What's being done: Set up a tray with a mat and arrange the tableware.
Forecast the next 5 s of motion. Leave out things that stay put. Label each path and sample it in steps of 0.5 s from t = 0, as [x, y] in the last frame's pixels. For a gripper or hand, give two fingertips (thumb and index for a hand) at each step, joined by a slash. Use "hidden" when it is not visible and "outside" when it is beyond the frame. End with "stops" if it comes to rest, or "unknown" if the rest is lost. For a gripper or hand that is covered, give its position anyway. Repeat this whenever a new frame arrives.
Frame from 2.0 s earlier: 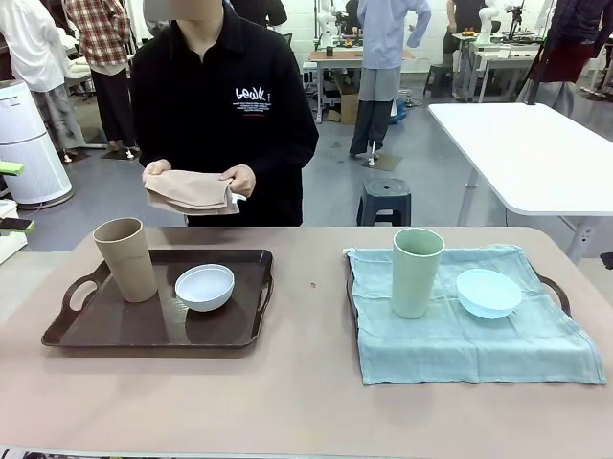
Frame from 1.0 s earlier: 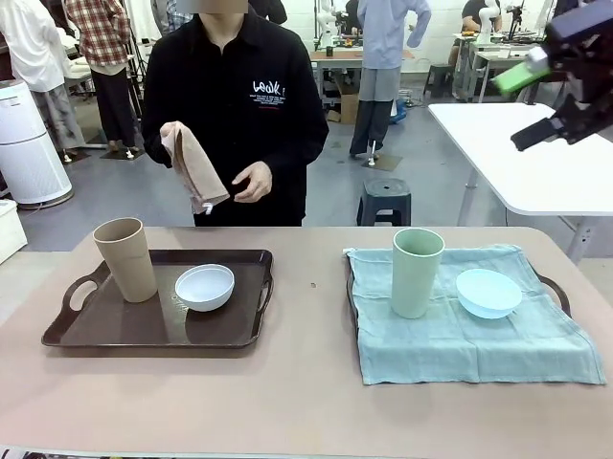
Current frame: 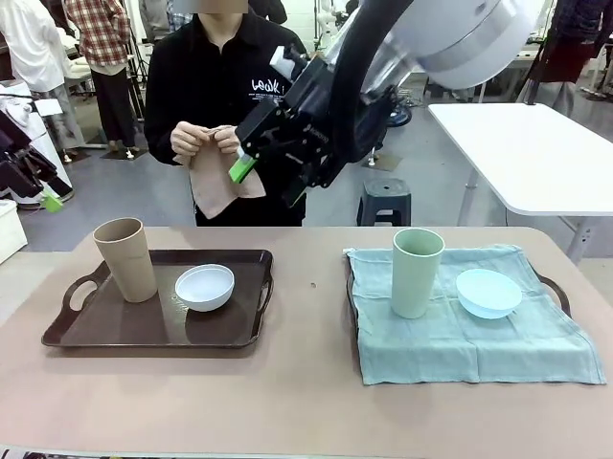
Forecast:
beige cloth mat: [218, 175] [223, 167] [224, 173] [225, 177] [214, 177] [202, 173] [196, 161] [206, 163] [216, 159] [215, 161] [211, 165]
hand on the left: [210, 131]/[208, 139] [217, 124]/[216, 135] [216, 127]/[214, 136] [209, 133]/[209, 142] [192, 139]/[194, 148] [176, 133]/[180, 144] [172, 105]/[178, 115] [211, 113]/[210, 122] [210, 119]/[208, 128] [206, 120]/[205, 129] [201, 120]/[202, 128]
hand on the right: [215, 130]/[215, 137] [221, 124]/[223, 134] [218, 128]/[215, 132] [216, 135]/[213, 139] outside outside outside outside [218, 111]/[216, 108] [216, 114]/[211, 114] [212, 117]/[205, 121]
robot's left gripper: [59, 211]/[70, 196] [54, 207]/[66, 190] [58, 232]/[87, 212] [59, 234]/[88, 214] [68, 258]/[99, 240] [75, 264]/[106, 246] [77, 270]/[107, 251] [90, 271]/[115, 250] [96, 274]/[124, 253] [96, 277]/[126, 256] [99, 278]/[131, 257]
robot's right gripper: [284, 203]/[235, 181] [283, 209]/[233, 191] [259, 231]/[207, 225] [259, 227]/[208, 223] [262, 236]/[215, 236] [253, 239]/[206, 237] [259, 268]/[214, 268] [261, 277]/[217, 279] [257, 282]/[214, 284] [251, 280]/[208, 283] [253, 279]/[211, 281]

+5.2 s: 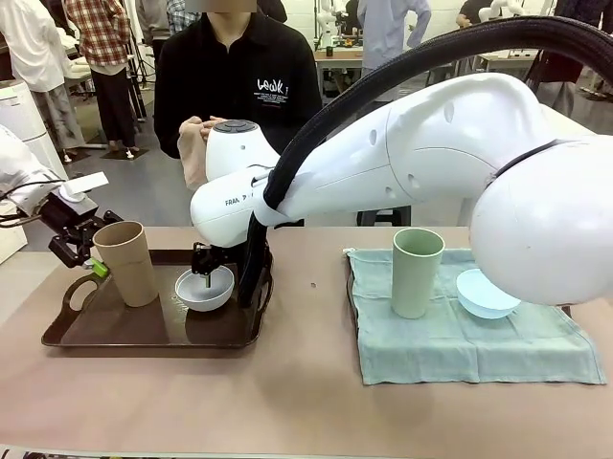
tall brown cup: [127, 263] [129, 263] [131, 263] [132, 262] [137, 260] [123, 240] [92, 213] [81, 204] [84, 207] stops
small white bowl: [205, 287] [205, 287] [204, 287] [199, 285] [195, 282] [179, 251] [176, 221] [179, 213] stops
beige cloth mat: [209, 166] [209, 166] [211, 167] [223, 173] [228, 178] [221, 185] [202, 171] [180, 198] [161, 261] [155, 303] [156, 315]
hand on the left: [199, 120]/[201, 128] [200, 119]/[202, 128] [205, 121]/[205, 130] [213, 131]/[211, 139] [205, 135]/[205, 144] [165, 129]/[166, 142] [111, 111]/[114, 125] [71, 160]/[71, 173] [39, 259]/[33, 269] [35, 303]/[23, 314] [68, 278]/[57, 287]
hand on the right: [211, 119]/[203, 124] [214, 119]/[205, 125] [216, 120]/[207, 125] outside [264, 137]/[262, 146] outside outside outside [244, 296]/[238, 311] [236, 285]/[243, 302] [254, 258]/[263, 272]
robot's left gripper: [104, 275]/[135, 253] [111, 277]/[141, 255] [131, 274]/[139, 267] [131, 272]/[138, 267] [125, 275]/[152, 256] [114, 254]/[141, 237] [75, 226]/[108, 204] stops
robot's right gripper: [252, 279]/[211, 282] [248, 279]/[212, 281] [239, 282]/[216, 283] [226, 282]/[224, 282] [226, 281]/[224, 281] [208, 253]/[206, 253] [210, 214]/[208, 214] stops

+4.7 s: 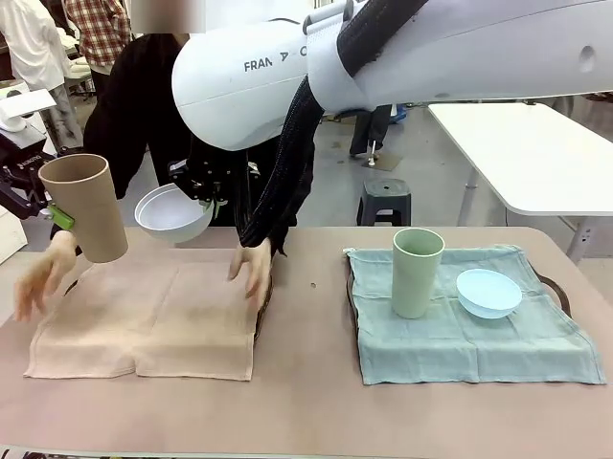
tall brown cup: [85, 208] [85, 208] [85, 208] [86, 206] [87, 203] [100, 226] [113, 246] [120, 252] [129, 258] [133, 262] [132, 263]
small white bowl: [174, 212] [174, 212] [174, 212] [177, 213] [180, 215] [195, 235] [207, 257] [208, 271] [209, 277] [216, 283] [217, 284]
hand on the left: [41, 307]/[26, 318] [86, 258]/[78, 266] [128, 239]/[119, 250] outside outside outside outside outside [219, 222]/[215, 229] stops
hand on the right: [231, 278]/[247, 296] [270, 245]/[274, 255] [271, 246]/[277, 252] outside outside outside outside [322, 223]/[328, 229] [323, 222]/[329, 229] [317, 223]/[323, 229] [311, 222]/[318, 229]
robot's left gripper: [72, 226]/[105, 202] [72, 226]/[105, 202] [72, 226]/[105, 202] [72, 226]/[105, 202] [73, 225]/[106, 201] [92, 248]/[118, 221] [99, 261]/[124, 236] [109, 272]/[133, 247] [121, 274]/[142, 250] [123, 280]/[144, 256] [120, 280]/[143, 254]
robot's right gripper: [212, 213]/[209, 213] [212, 213]/[209, 213] [212, 213]/[209, 213] [212, 213]/[209, 213] [213, 213]/[210, 213] [240, 243]/[238, 243] [239, 247]/[236, 247] [238, 271]/[236, 272] [236, 274]/[234, 274] [247, 281]/[236, 282] [265, 274]/[229, 279]

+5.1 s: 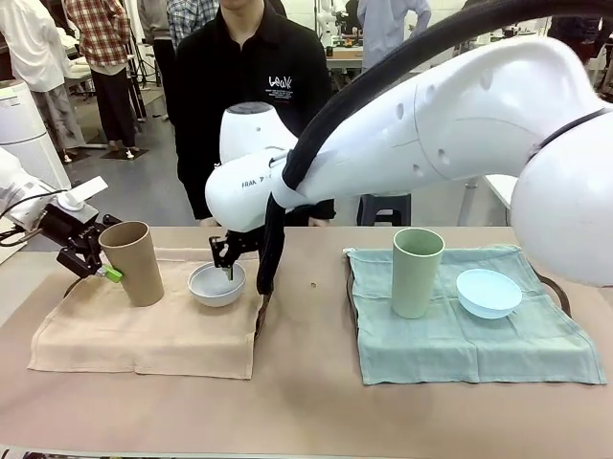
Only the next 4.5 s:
robot's left gripper: [119, 280]/[142, 254] [103, 285]/[125, 262] [69, 261]/[83, 237] [50, 237]/[43, 219] [54, 229]/[45, 214] [55, 231]/[46, 215] [76, 217]/[48, 202] [86, 218]/[53, 203] [66, 169]/[46, 187] [59, 158]/[45, 187]
robot's right gripper: [263, 270]/[233, 275] [253, 241]/[209, 249] [262, 230]/[214, 240] [303, 205]/[248, 215] [315, 199]/[257, 211] [311, 200]/[254, 211] [331, 189]/[270, 188] [372, 192]/[309, 184] [414, 168]/[382, 121] [446, 189]/[421, 136]

